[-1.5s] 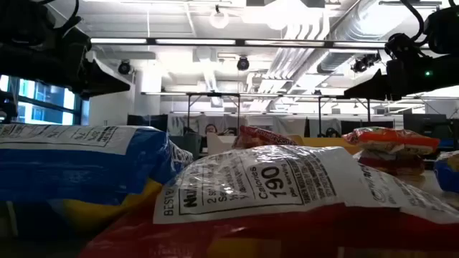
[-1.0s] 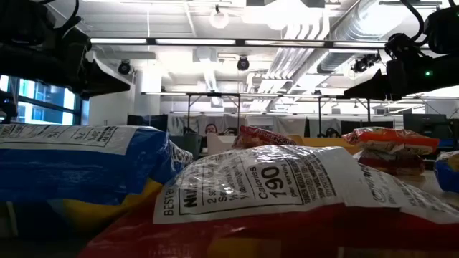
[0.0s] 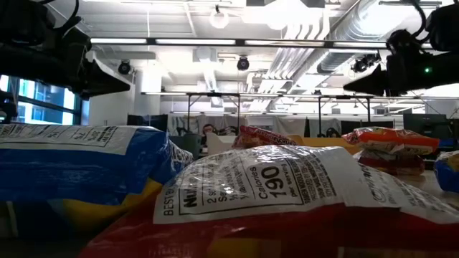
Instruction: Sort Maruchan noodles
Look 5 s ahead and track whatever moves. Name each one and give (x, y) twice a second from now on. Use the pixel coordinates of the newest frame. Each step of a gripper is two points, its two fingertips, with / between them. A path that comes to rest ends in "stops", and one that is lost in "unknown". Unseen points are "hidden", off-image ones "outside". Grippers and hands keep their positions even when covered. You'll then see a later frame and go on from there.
red Maruchan noodle packet: (264, 141) (264, 141) (264, 141) (264, 141) (260, 141) (256, 140) (252, 126) (258, 130) (270, 136) (269, 141) (268, 143)
robot's right gripper: (343, 87)/(343, 87) (342, 39)/(342, 39) (312, 105)/(312, 104) (265, 135)/(270, 123) (253, 152)/(258, 140) (245, 134)/(246, 133) (237, 105)/(237, 105) (265, 133)/(265, 133) (275, 128)/(276, 121) (251, 86)/(269, 93) (277, 119)/(274, 118)

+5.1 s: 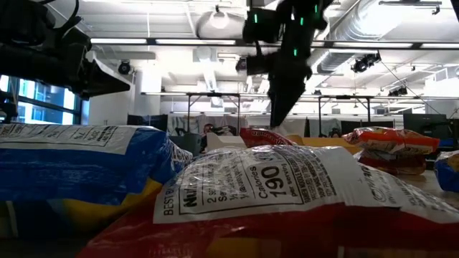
red Maruchan noodle packet: (268, 143) (265, 146) (263, 149) (266, 148) (263, 134) (255, 125) (254, 137) (253, 150) (254, 153) (264, 153) (273, 152)
blue and white snack bag: hidden hidden (221, 160) (221, 160) (221, 160) (221, 160) (221, 160) (221, 160) (221, 160) (225, 158) (232, 156)
robot's right gripper: (276, 128)/(273, 130) (272, 137)/(268, 149) (274, 144)/(269, 155) (272, 149)/(271, 150) (257, 118)/(257, 118) (256, 96)/(256, 96) (246, 90)/(246, 90) (227, 115)/(239, 120) (224, 156)/(246, 150) (243, 167)/(259, 156) (254, 154)/(255, 153)

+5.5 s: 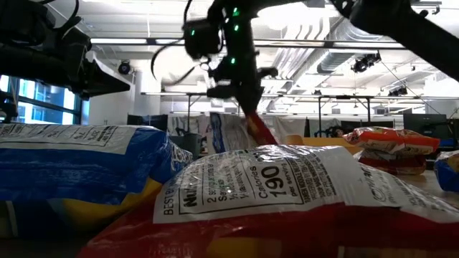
red Maruchan noodle packet: (263, 137) (242, 138) (241, 141) (241, 144) (240, 148) (239, 148) (235, 150) (242, 145) (254, 113) (265, 80) (259, 101)
blue and white snack bag: (232, 137) (218, 159) stops
robot's right gripper: (253, 116)/(253, 116) (246, 100)/(246, 100) (250, 105)/(250, 105) (244, 135)/(244, 135) (240, 156)/(256, 140) (244, 167)/(264, 146) (249, 170)/(263, 146) (264, 174)/(273, 154) (264, 144)/(265, 143) (267, 81)/(267, 81) (261, 98)/(261, 98)

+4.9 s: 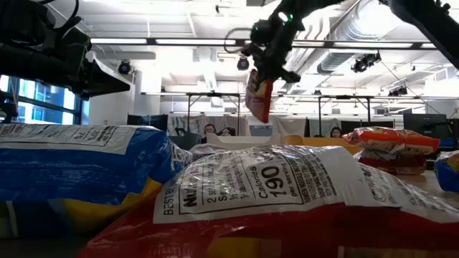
red Maruchan noodle packet: (259, 96) (259, 119) (264, 126) (270, 127) (274, 130) (277, 133) (279, 136) (283, 138) (287, 139) hidden hidden
white plastic bin: (247, 150) (247, 150) (252, 149) (254, 149) (258, 148) (260, 148) (261, 148) (263, 149) (266, 149) stops
yellow plastic bin: (324, 151) (324, 151) (327, 151) (329, 151) (332, 151) (334, 151) (335, 151) stops
robot's right gripper: (259, 92)/(259, 92) (258, 122)/(258, 122) (262, 126)/(263, 126) (270, 130)/(271, 130) (275, 136)/(280, 137) (276, 136)/(277, 136) (279, 138)/(287, 139) (284, 134)/(293, 134) (290, 132)/(299, 132) (285, 121)/(294, 120) (274, 97)/(275, 97)

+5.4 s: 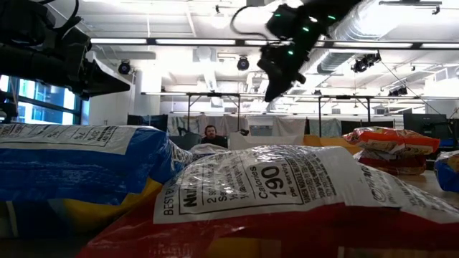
robot's left gripper: (130, 88)/(130, 88) (130, 87)/(130, 87) (131, 80)/(131, 80) (132, 64)/(132, 64) (132, 64)/(132, 64) (132, 69)/(132, 69) (132, 71)/(132, 71) (132, 70)/(132, 70) (132, 66)/(132, 66) (134, 73)/(134, 71) (135, 80)/(135, 75)
robot's right gripper: (265, 101)/(265, 101) (262, 120)/(266, 122) (255, 147)/(264, 148) (254, 150)/(255, 150) (250, 131)/(251, 131) (253, 145)/(265, 146) (254, 156)/(267, 159) (256, 153)/(260, 154) (256, 132)/(257, 132) (253, 142)/(264, 145) (252, 150)/(264, 155)

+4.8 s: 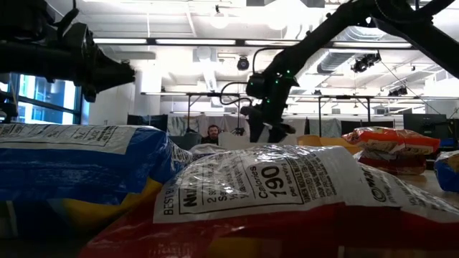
white plastic bin: (259, 149) (257, 149) (254, 149) (253, 149) stops
robot's left gripper: (135, 79)/(135, 75) (135, 79)/(135, 75) (135, 79)/(135, 76) (135, 79)/(135, 76) (136, 87)/(136, 81) (136, 93)/(137, 84) stops
robot's right gripper: (252, 150)/(265, 155) (254, 153)/(262, 155) (255, 153)/(255, 153) (250, 122)/(250, 122) (245, 121)/(249, 123) (246, 146)/(258, 147) (250, 153)/(254, 153) (244, 145)/(244, 145) (248, 135)/(251, 136) (240, 154)/(257, 158) (242, 156)/(246, 157)

